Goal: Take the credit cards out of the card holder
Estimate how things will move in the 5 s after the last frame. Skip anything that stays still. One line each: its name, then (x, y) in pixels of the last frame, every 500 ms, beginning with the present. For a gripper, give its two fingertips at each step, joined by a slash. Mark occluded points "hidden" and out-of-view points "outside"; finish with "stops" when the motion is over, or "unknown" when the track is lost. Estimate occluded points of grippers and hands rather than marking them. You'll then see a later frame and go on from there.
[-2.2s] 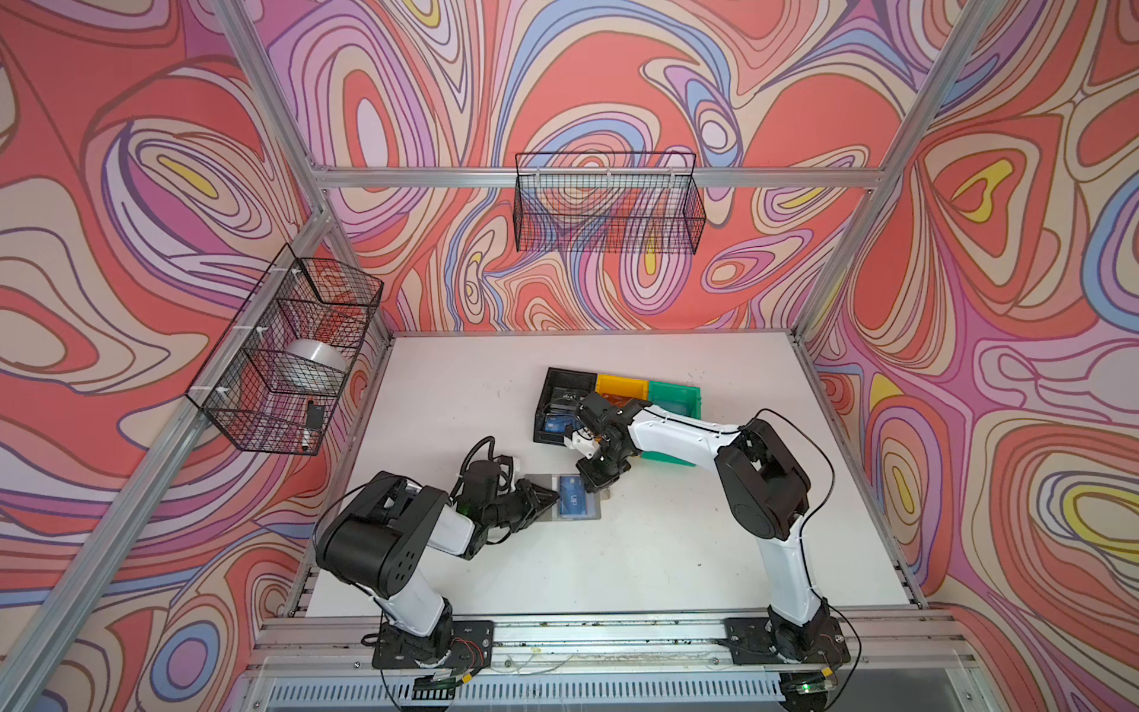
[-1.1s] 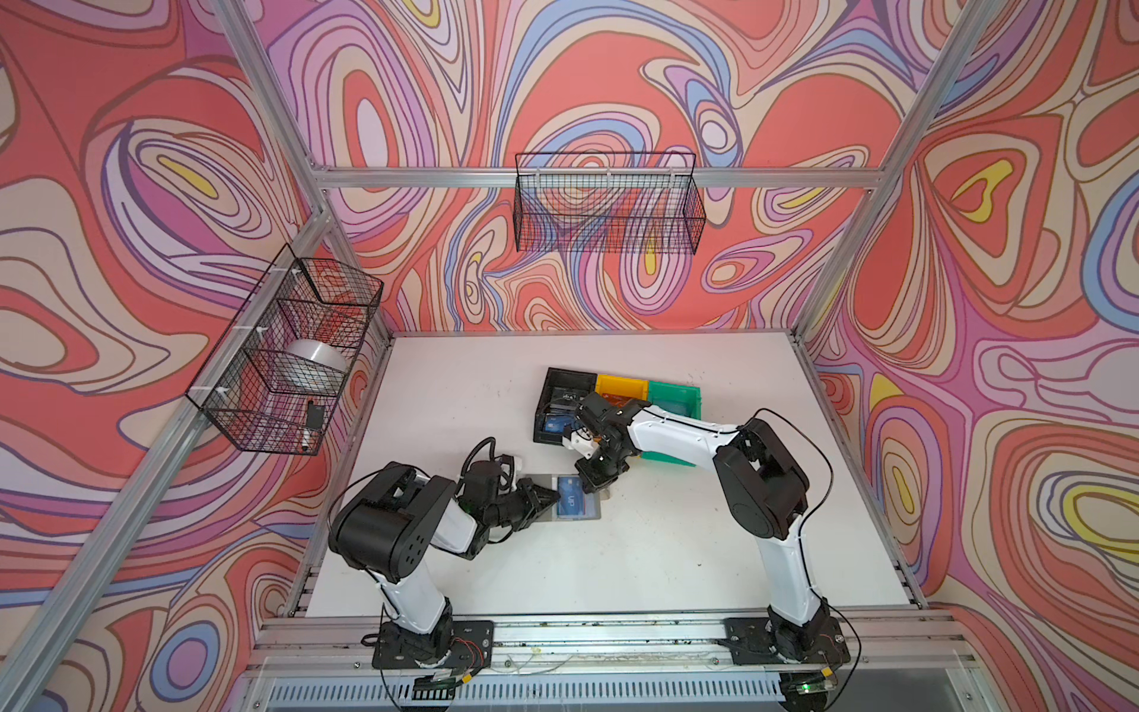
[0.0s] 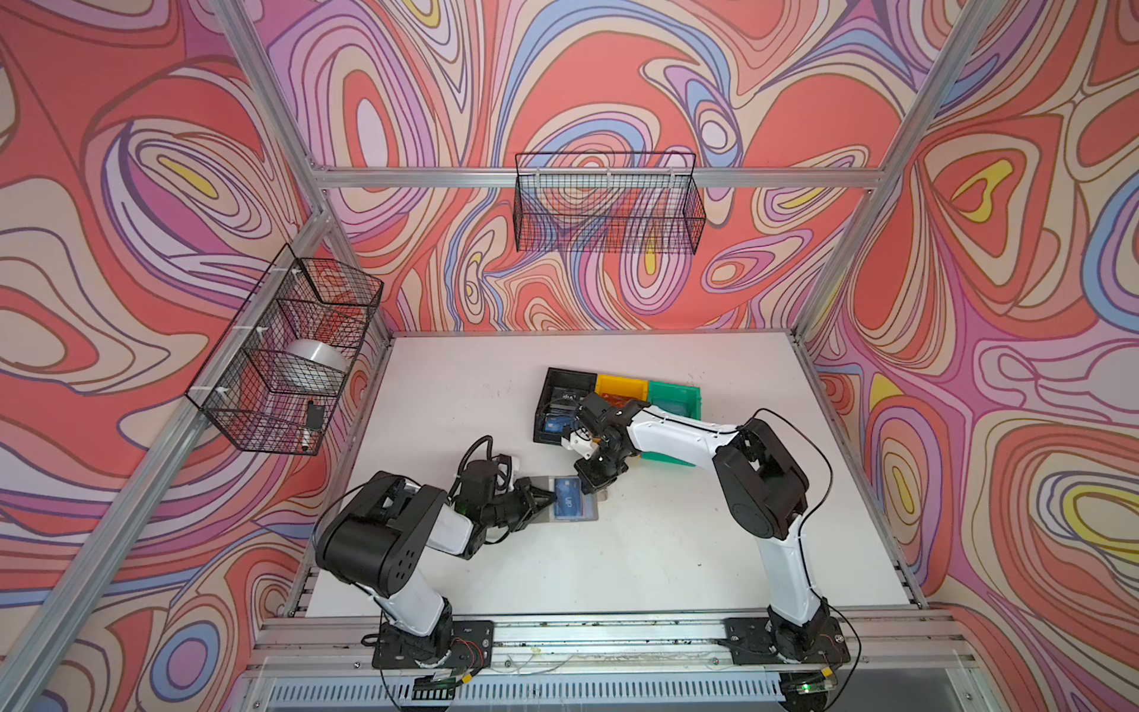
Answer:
blue credit card: (568, 498) (559, 502) (551, 505) stops
robot's left gripper: (555, 498)/(555, 498) (547, 502)/(547, 502) (538, 505)/(538, 505) (526, 507)/(526, 507) (518, 507)/(518, 507) (522, 503)/(527, 499) stops

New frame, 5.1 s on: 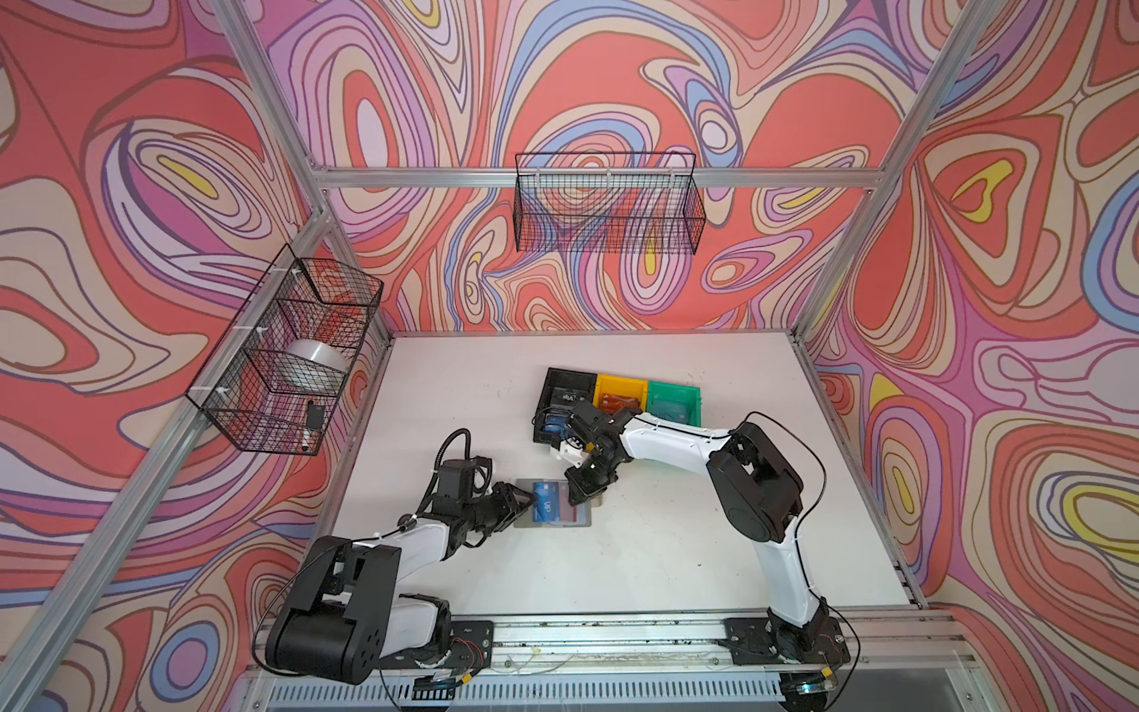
blue credit card: (546, 502) (546, 498) (549, 499) (555, 500) (546, 499) (526, 502) (534, 483) (534, 477) stops
robot's left gripper: (527, 506)/(535, 498) (533, 503)/(540, 495) (539, 503)/(544, 498) (549, 499)/(549, 499) (540, 499)/(540, 499) (520, 502)/(520, 502) (530, 481)/(530, 481) (529, 472)/(529, 472) stops
robot's right gripper: (571, 504)/(574, 502) (571, 503)/(574, 502) (571, 503)/(574, 502) (571, 503)/(574, 502) (572, 503)/(575, 501) (573, 502)/(577, 500) (554, 470)/(568, 463) (555, 469)/(565, 467) (546, 468)/(552, 468) (539, 474)/(544, 475) (553, 465)/(560, 465)

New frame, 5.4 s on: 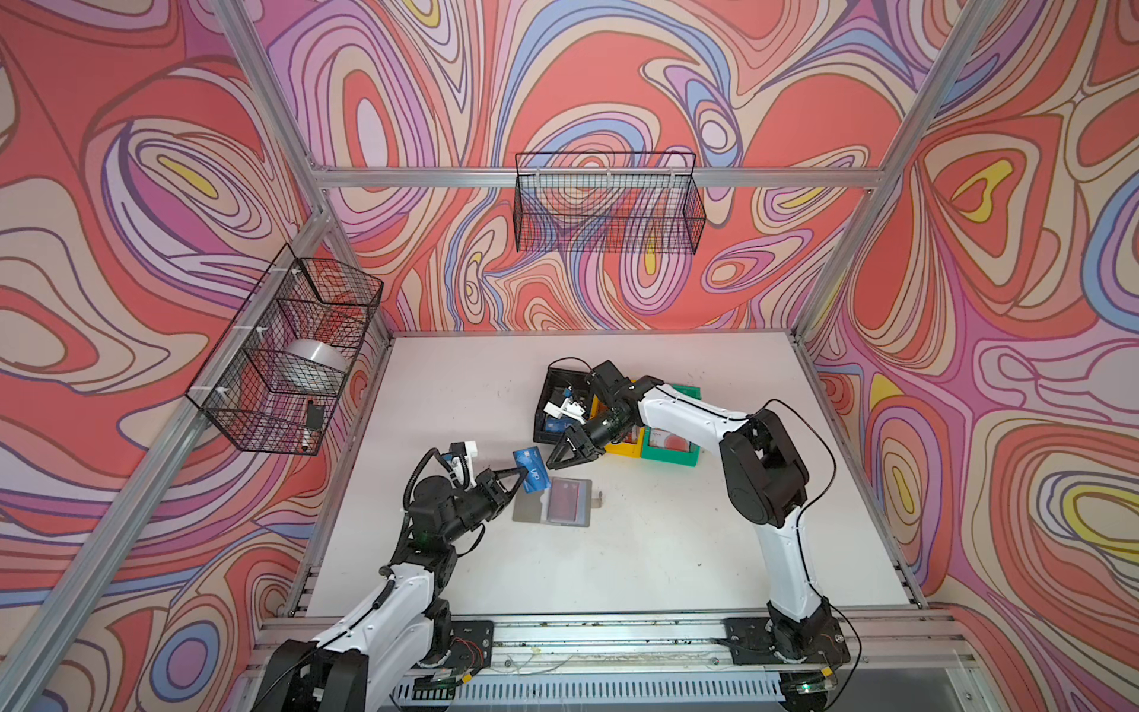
blue credit card: (532, 470) (532, 468) (534, 468) (533, 464) (536, 464) (548, 445) (560, 425) (562, 423) (562, 426) stops
robot's right gripper: (548, 466)/(554, 467) (543, 469)/(549, 470) (539, 468)/(544, 469) (537, 460)/(539, 461) (542, 463)/(542, 463) (566, 416)/(566, 416) (573, 403)/(573, 402) (567, 421)/(568, 420) (566, 426)/(566, 425) (574, 434)/(574, 433) (576, 431)/(579, 424)

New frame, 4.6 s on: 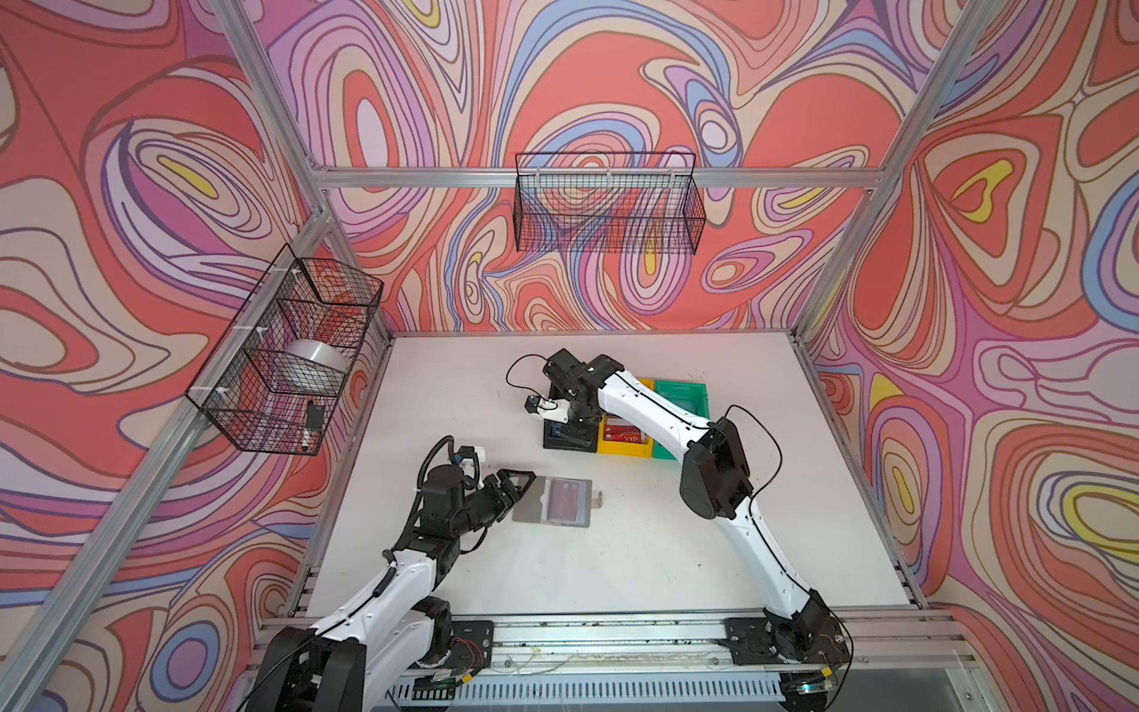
robot's right gripper: (575, 435)/(575, 434) (576, 428)/(578, 420) (571, 417)/(575, 409) (573, 429)/(576, 426) (584, 491)/(585, 490) (577, 491)/(578, 490) (578, 498)/(578, 498) stops

